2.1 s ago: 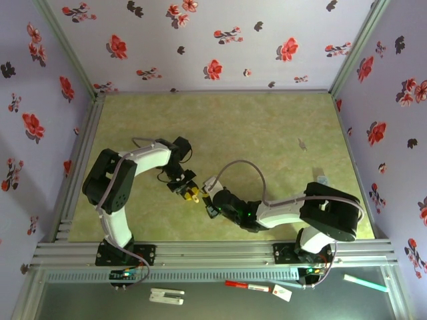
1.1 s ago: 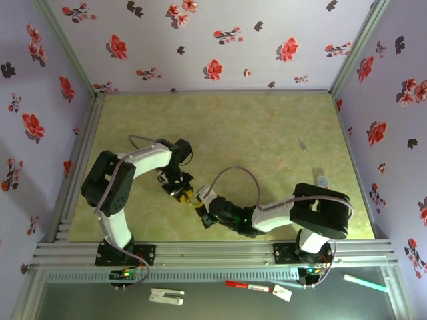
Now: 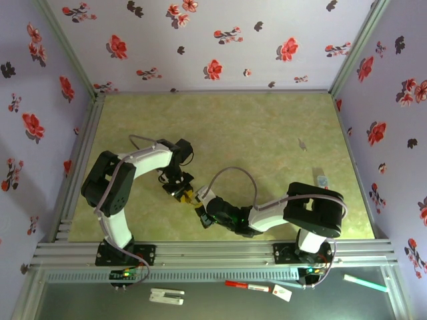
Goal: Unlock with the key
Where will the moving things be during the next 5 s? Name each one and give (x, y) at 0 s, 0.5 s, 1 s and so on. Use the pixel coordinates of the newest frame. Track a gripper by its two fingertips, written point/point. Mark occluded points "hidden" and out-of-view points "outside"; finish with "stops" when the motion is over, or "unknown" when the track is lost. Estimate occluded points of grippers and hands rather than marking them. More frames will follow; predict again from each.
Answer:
brass padlock: (186, 195) (186, 195) (186, 195) (186, 195) (186, 194) (185, 192) (186, 190) (187, 187) (186, 179) (186, 168) (193, 166)
round-headed brass padlock key: (190, 202) (190, 201) (190, 201) (190, 201) (190, 200) (189, 199) (191, 196) (193, 193) (191, 185) (192, 171) (196, 170)
robot's left gripper: (185, 200)/(188, 198) (185, 200)/(188, 198) (185, 199)/(188, 197) (185, 199)/(188, 197) (185, 199)/(188, 197) (185, 197)/(188, 195) (189, 190)/(191, 187) (188, 190)/(191, 187) (189, 188)/(191, 185) (190, 171)/(192, 167) (189, 158)/(192, 157)
robot's right gripper: (197, 206)/(197, 206) (196, 205)/(196, 205) (196, 204)/(196, 204) (196, 203)/(196, 203) (195, 203)/(195, 203) (194, 200)/(194, 200) (198, 193)/(198, 193) (197, 194)/(197, 194) (195, 189)/(195, 189) (195, 175)/(195, 175) (215, 158)/(231, 157)

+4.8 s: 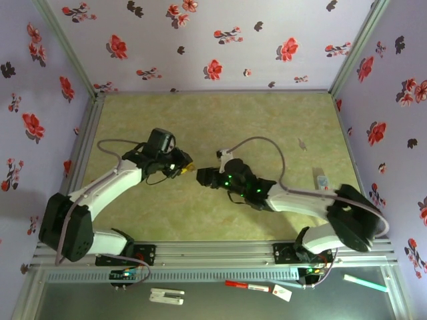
brass padlock: (187, 166) (202, 166) (214, 166) (215, 167) (217, 167) (224, 170) (235, 175) (245, 185) (233, 186) (227, 186) (227, 185)
round-headed brass padlock key: (192, 168) (203, 173) (212, 178) (212, 178) (213, 179) (222, 181) (233, 186) (245, 195) (235, 196) (228, 196) (228, 195)
robot's left gripper: (189, 165)/(191, 162) (205, 161)/(207, 161) (214, 165)/(216, 167) (216, 167)/(218, 168) (216, 167)/(218, 169) (190, 146)/(205, 150) (182, 146)/(197, 146) (176, 149)/(192, 147) (171, 156)/(187, 154) (169, 158)/(185, 155) (167, 160)/(183, 157)
robot's right gripper: (198, 171)/(208, 170) (222, 144)/(238, 144) (216, 157)/(225, 156) (216, 155)/(220, 155) (218, 157)/(218, 157) (229, 159)/(229, 159) (236, 166)/(236, 166) (246, 177)/(246, 177) (231, 176)/(231, 176) (224, 178)/(224, 178) (220, 174)/(231, 174)

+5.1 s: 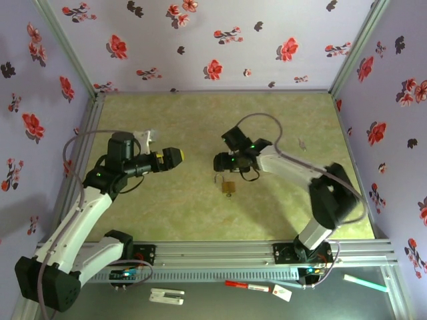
small silver key: (302, 145) hidden (302, 145) (302, 145) (290, 134) (277, 123) (260, 109) (257, 107) stops
robot's left gripper: (166, 158)/(182, 154) (160, 134)/(176, 132) (159, 136)/(176, 134) (159, 140)/(176, 137) (159, 141)/(177, 137) (159, 141)/(176, 138) (159, 142)/(176, 138) (166, 143)/(183, 136) (172, 138)/(190, 132) (176, 137)/(194, 132) (175, 136)/(192, 130)
robot's right gripper: (219, 166)/(235, 167) (289, 133)/(313, 142) (303, 145)/(310, 155) (302, 143)/(306, 151) (301, 145)/(306, 153) (303, 149)/(305, 152) (304, 151)/(304, 151) (283, 132)/(294, 139) (268, 103)/(280, 109) (260, 101)/(267, 106) (253, 99)/(256, 102)

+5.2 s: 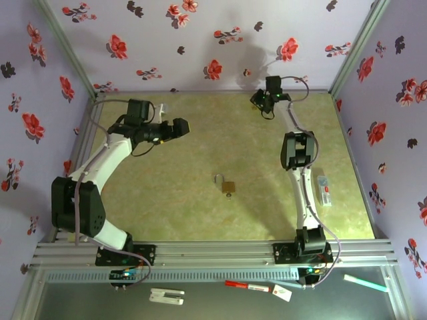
small silver key: (256, 106) (253, 110) (250, 124) (248, 145) (249, 160) (249, 176) (249, 178) (249, 178) (246, 173) hidden hidden
robot's left gripper: (172, 135)/(189, 129) (170, 137)/(186, 130) (168, 139)/(184, 132) (163, 144)/(179, 138) (161, 149)/(176, 143) (159, 150)/(175, 145) (159, 154)/(175, 148) (160, 155)/(175, 148) (162, 158)/(177, 150) (191, 155)/(201, 147) (220, 152)/(222, 138)
robot's right gripper: (252, 101)/(255, 104) (250, 108)/(253, 109) (251, 118)/(251, 118) (241, 151)/(241, 151) (246, 173)/(249, 172) (258, 175)/(268, 176) (253, 180)/(261, 181) (255, 180)/(260, 181) (252, 172)/(252, 172) (252, 165)/(252, 165) (236, 148)/(236, 148)

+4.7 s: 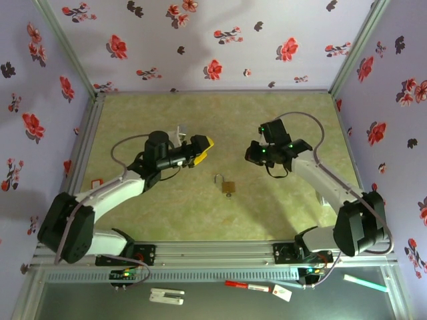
small silver key: hidden hidden hidden hidden hidden (218, 152) (208, 149) (205, 148) (205, 149) (207, 152) (210, 155)
robot's left gripper: (206, 153)/(213, 143) (228, 160)/(228, 144) (227, 154)/(224, 139) (221, 145)/(221, 142) (216, 144)/(216, 144) (210, 136)/(210, 136) (206, 134)/(206, 133) (204, 135)/(204, 135) (203, 137)/(203, 136) (197, 141)/(200, 135) (126, 151)/(141, 134)
robot's right gripper: (247, 157)/(247, 157) (229, 149)/(229, 149) (220, 156)/(220, 156) (222, 158)/(222, 158) (222, 158)/(222, 158) (220, 150)/(227, 156) (206, 144)/(208, 150) (205, 149)/(207, 153) (205, 150)/(205, 151) (205, 151)/(205, 151) (211, 157)/(212, 157)

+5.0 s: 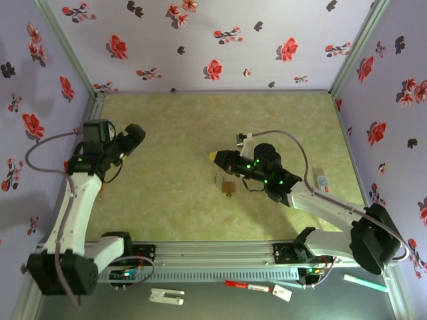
small silver key: (210, 155) (217, 158) (221, 159) (223, 160) (224, 161) (225, 161) (225, 161) (225, 161) (231, 159) (246, 153) (257, 150)
red padlock: (97, 187) (97, 187) (97, 188) (98, 188) (99, 187) (99, 186) (99, 185) (100, 185) (114, 173) (150, 142) (190, 129)
robot's left gripper: (126, 150)/(141, 133) (97, 184)/(117, 168) (89, 188)/(106, 178) (93, 192)/(105, 185) (96, 189)/(104, 184) (92, 189)/(107, 181) (93, 187)/(103, 180) (94, 187)/(105, 180) (96, 186)/(104, 182) (120, 158)/(128, 155) (184, 122)/(190, 129)
robot's right gripper: (211, 156)/(212, 157) (218, 162)/(218, 162) (223, 159)/(223, 159) (224, 160)/(225, 161) (226, 163)/(226, 163) (226, 163)/(226, 163) (226, 163)/(226, 163) (226, 163)/(226, 163) (227, 163)/(227, 163) (245, 159)/(245, 159) (260, 153)/(260, 153)

